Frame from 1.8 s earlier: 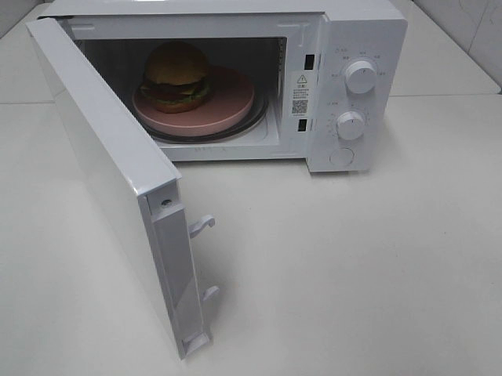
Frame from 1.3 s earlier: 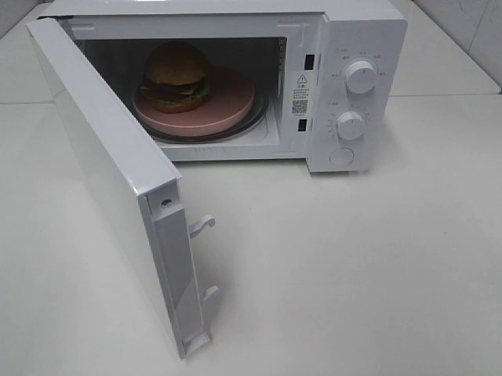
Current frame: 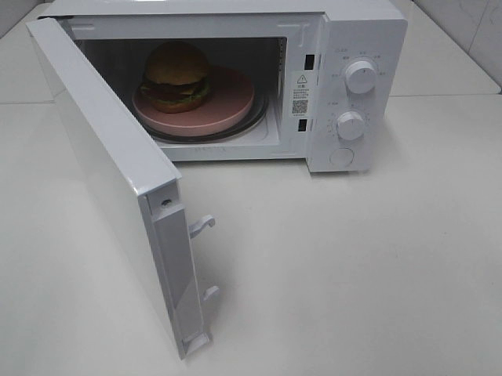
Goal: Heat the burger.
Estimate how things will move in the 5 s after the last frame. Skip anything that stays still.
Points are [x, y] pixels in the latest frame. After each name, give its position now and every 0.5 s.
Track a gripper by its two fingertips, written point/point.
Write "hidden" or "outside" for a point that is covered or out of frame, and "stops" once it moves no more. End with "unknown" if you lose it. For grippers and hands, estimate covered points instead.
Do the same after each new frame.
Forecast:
white microwave door: [119, 172] [119, 172] [119, 172] [119, 172] [119, 172] [119, 172] [119, 172] [119, 172] [130, 168] [159, 150] [183, 123]
left gripper: outside outside outside outside outside outside outside outside [56, 124]/[60, 129] [93, 129]/[97, 133] [122, 116]/[126, 121]

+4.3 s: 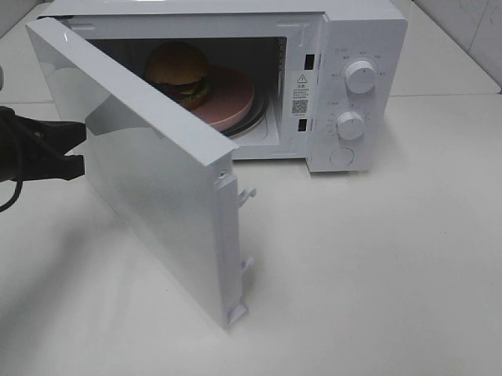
white microwave door: [146, 161] [180, 133] [188, 107] [190, 97] stops
left gripper: [80, 128]/[84, 132] [113, 130]/[117, 135] [136, 95]/[140, 99] [173, 85]/[178, 90] [191, 80]/[196, 85] [205, 79]/[212, 84] [220, 78]/[227, 84] [159, 94]/[169, 99] [96, 110]/[108, 115] outside outside

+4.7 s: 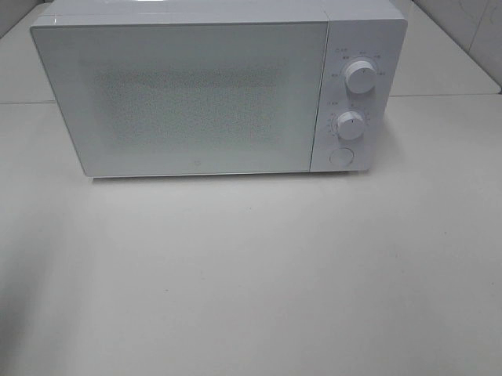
right gripper: outside outside outside outside outside outside outside outside outside [425, 127]/[491, 122] [380, 139]/[443, 134]

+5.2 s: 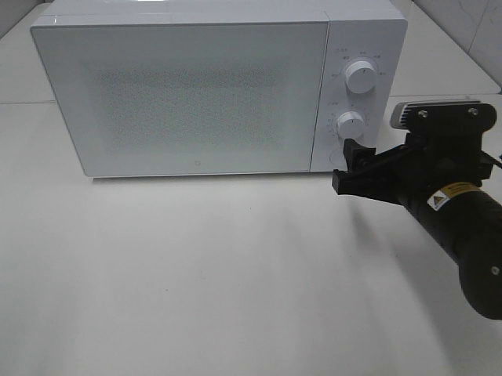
right gripper: [351, 146]/[411, 142] [332, 139]/[387, 135] [327, 125]/[380, 122] [323, 127]/[375, 124] [323, 127]/[373, 125] [334, 126]/[365, 125] [337, 125]/[363, 125] [340, 117]/[361, 132] [344, 139]/[358, 114] stops

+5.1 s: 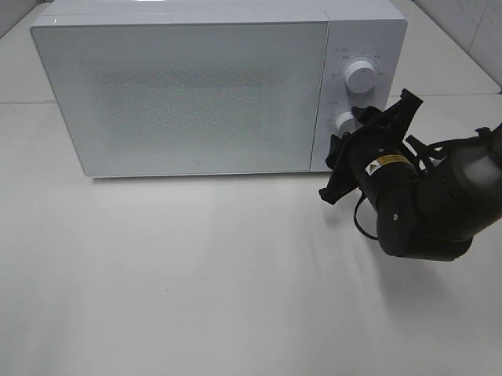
right gripper: [340, 139]/[358, 114] [326, 152]/[356, 108] [335, 164]/[365, 118] [387, 152]/[400, 99] [435, 127]/[421, 76] [442, 122]/[427, 88] [479, 136]/[482, 122] outside outside outside outside

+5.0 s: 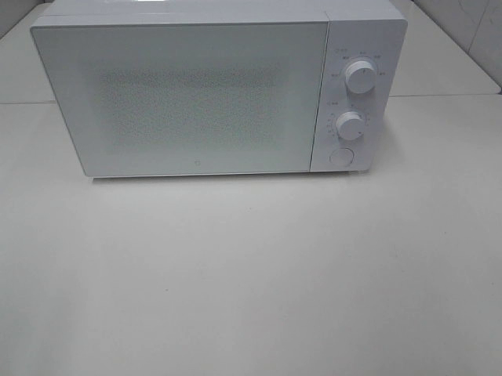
right gripper: outside outside outside outside outside outside outside [474, 126]/[480, 124] [445, 149]/[452, 148] [413, 165]/[420, 163] [375, 167]/[381, 163]

